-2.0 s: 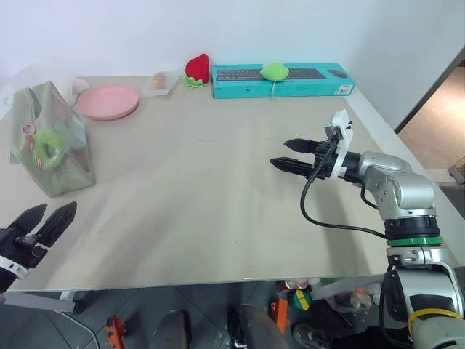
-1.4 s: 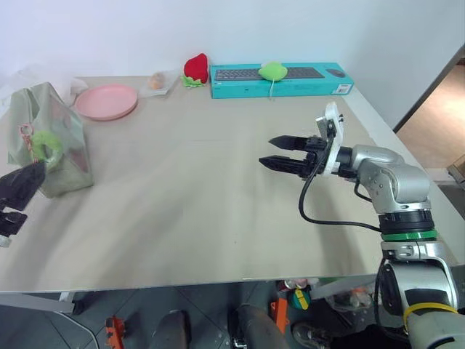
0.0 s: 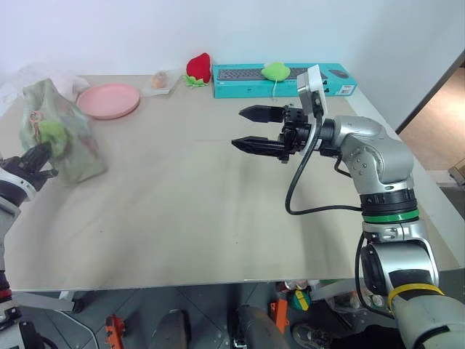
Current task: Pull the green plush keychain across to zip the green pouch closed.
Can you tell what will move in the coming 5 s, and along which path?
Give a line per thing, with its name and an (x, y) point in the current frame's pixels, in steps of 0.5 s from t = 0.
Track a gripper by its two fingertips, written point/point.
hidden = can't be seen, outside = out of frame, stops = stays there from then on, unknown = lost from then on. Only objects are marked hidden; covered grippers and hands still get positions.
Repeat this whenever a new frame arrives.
green pouch with clear window: (62, 133) (139, 134) (186, 183) (202, 209) (208, 192) (214, 177) (215, 179) (217, 178) (219, 177) stops
green plush keychain: (52, 137) (127, 129) (153, 163) (144, 177) (138, 160) (144, 152) (143, 169) (147, 164) (149, 164) (150, 163) (153, 156)
left gripper: (46, 143)/(51, 142) (121, 134)/(125, 136) (148, 160)/(149, 168) (145, 178)/(145, 185) (145, 166)/(146, 171) (151, 154)/(151, 159) (149, 169)/(150, 173) (152, 164)/(153, 168) (155, 163)/(156, 167) (155, 161)/(156, 166) (158, 156)/(159, 161)
right gripper: (238, 113)/(231, 142) (254, 103)/(245, 133) (283, 83)/(272, 115) (296, 71)/(286, 105) (295, 68)/(286, 104) (291, 84)/(284, 118) (283, 124)/(279, 153) (270, 147)/(269, 177) (285, 139)/(280, 168) (280, 146)/(275, 174) (280, 148)/(275, 174)

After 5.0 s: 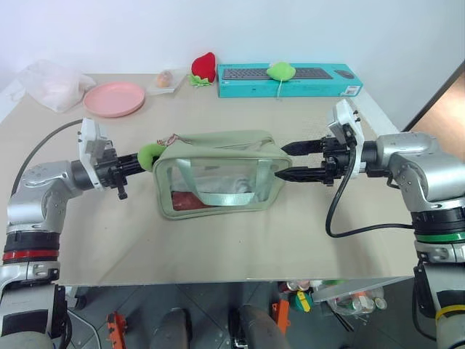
green plush keychain: (153, 156) (154, 155) (154, 157) (154, 159) (153, 161) (153, 157) (153, 153) (169, 135) (203, 146) stops
left gripper: (158, 156)/(159, 161) (159, 155)/(161, 159) (153, 157)/(154, 168) (145, 159)/(146, 179) (137, 161)/(138, 190) (145, 157)/(146, 176) (152, 150)/(155, 157) (169, 133)/(173, 138) (206, 148)/(209, 158) (178, 127)/(180, 144) (138, 159)/(143, 172)
right gripper: (280, 148)/(275, 174) (280, 167)/(274, 174) (279, 167)/(274, 175) (278, 167)/(273, 175) stops

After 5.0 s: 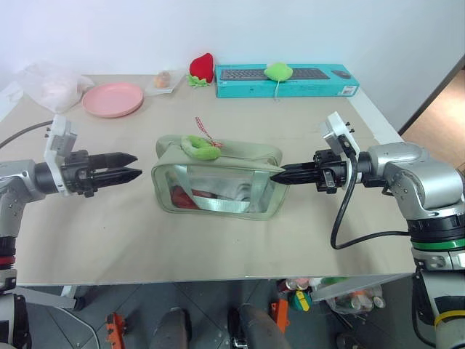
green pouch with clear window: (219, 177) (220, 178) (221, 179) (223, 180) (224, 180) (225, 180) (226, 180) (229, 178) (232, 177) (222, 180) (219, 178)
green plush keychain: (201, 147) (201, 147) (204, 149) (206, 151) (208, 151) (209, 152) (220, 151) (269, 144) (319, 137) (300, 193) (290, 182)
left gripper: (138, 159)/(143, 172) (166, 162)/(172, 174) (170, 167)/(174, 172) (171, 169)/(174, 173) (172, 169)/(175, 173) (173, 169)/(176, 174) (174, 170)/(177, 174) (176, 171)/(179, 175) (178, 172)/(182, 176) (166, 169)/(170, 173) (161, 162)/(169, 171)
right gripper: (275, 169)/(270, 178) (275, 169)/(270, 177) (280, 161)/(275, 178) (285, 152)/(280, 180) (259, 148)/(256, 177) (232, 145)/(231, 173) (224, 142)/(223, 165) (274, 137)/(272, 152) (324, 133)/(322, 139) (296, 188)/(294, 192) (310, 153)/(302, 166)

